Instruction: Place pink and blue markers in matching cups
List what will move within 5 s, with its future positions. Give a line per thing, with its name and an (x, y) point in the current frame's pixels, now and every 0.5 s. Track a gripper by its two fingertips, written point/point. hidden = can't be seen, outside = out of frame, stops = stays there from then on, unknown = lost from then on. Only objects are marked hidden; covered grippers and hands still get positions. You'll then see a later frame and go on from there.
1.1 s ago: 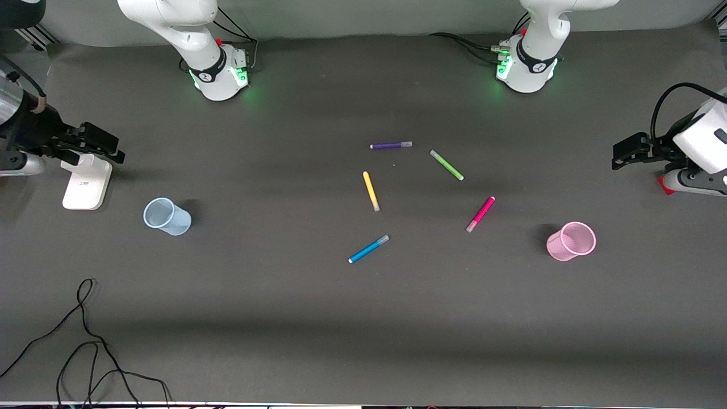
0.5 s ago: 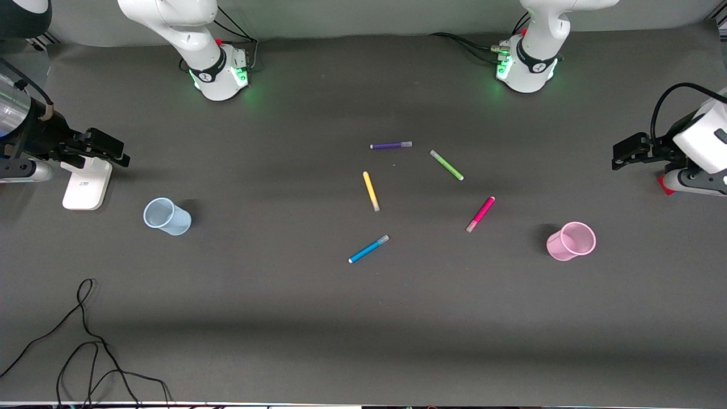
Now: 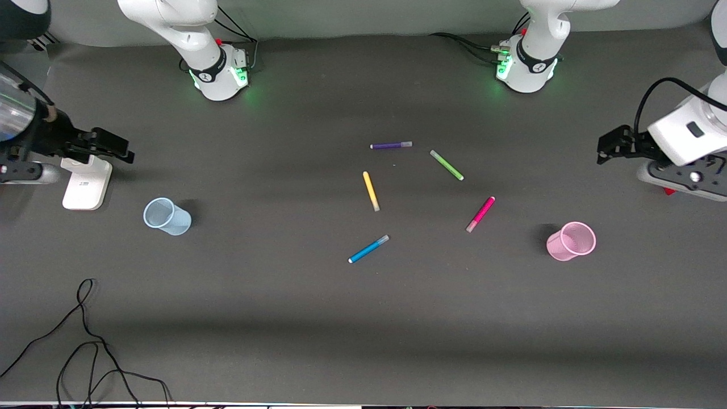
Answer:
blue marker: (368, 249) (368, 249) (368, 249) (368, 249) (368, 249) (368, 249) (368, 249) (368, 251) (350, 255) (283, 242) (179, 205)
pink marker: (480, 214) (480, 214) (480, 214) (480, 214) (480, 214) (480, 214) (480, 214) (481, 215) (492, 218) (536, 217) (611, 211)
robot's left gripper: (601, 161)/(649, 173) (553, 148)/(594, 171) (527, 165)/(567, 185) (499, 191)/(532, 207) (484, 199)/(512, 215) (473, 200)/(499, 216) (474, 200)/(497, 215) (482, 207)/(490, 212) (485, 209)/(490, 212) (537, 202)/(543, 204) (608, 200)/(616, 200)
robot's right gripper: (90, 160)/(130, 160) (159, 170)/(198, 177) (270, 207)/(297, 231) (316, 241)/(328, 271) (348, 233)/(362, 259) (360, 234)/(375, 255) (368, 238)/(379, 252) (371, 242)/(377, 250) (362, 253)/(365, 258) (294, 240)/(297, 246) (177, 197)/(181, 201)

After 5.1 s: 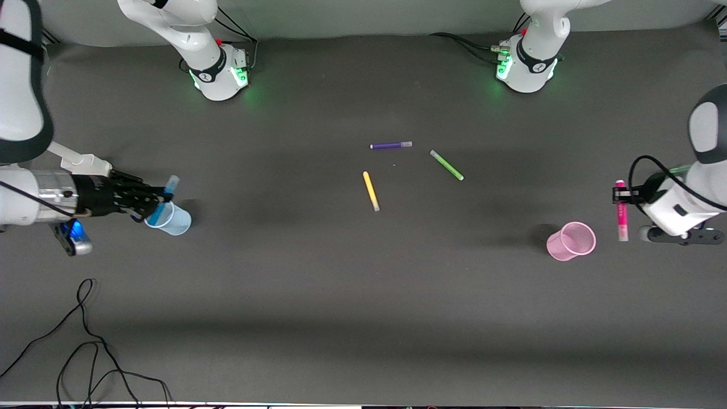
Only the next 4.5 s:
blue marker: (164, 200) (166, 194) (165, 195) (164, 196) (167, 203) (166, 215) stops
pink marker: (621, 210) (609, 212) (595, 216) (584, 220) (583, 222) (574, 236) stops
robot's left gripper: (614, 199)/(622, 200) (605, 201)/(612, 202) (588, 209)/(594, 210) (582, 211)/(588, 211) (578, 212)/(585, 213) (568, 216)/(601, 218) (583, 223)/(622, 224) (607, 212)/(651, 211) (615, 188)/(663, 188) (614, 176)/(663, 177)
robot's right gripper: (168, 192)/(172, 197) (167, 186)/(171, 190) (162, 185)/(166, 188) (165, 187)/(168, 190) (165, 192)/(169, 197) (144, 193)/(160, 209) (124, 180)/(153, 190) (98, 162)/(131, 172) (75, 154)/(110, 164) (79, 164)/(119, 165)

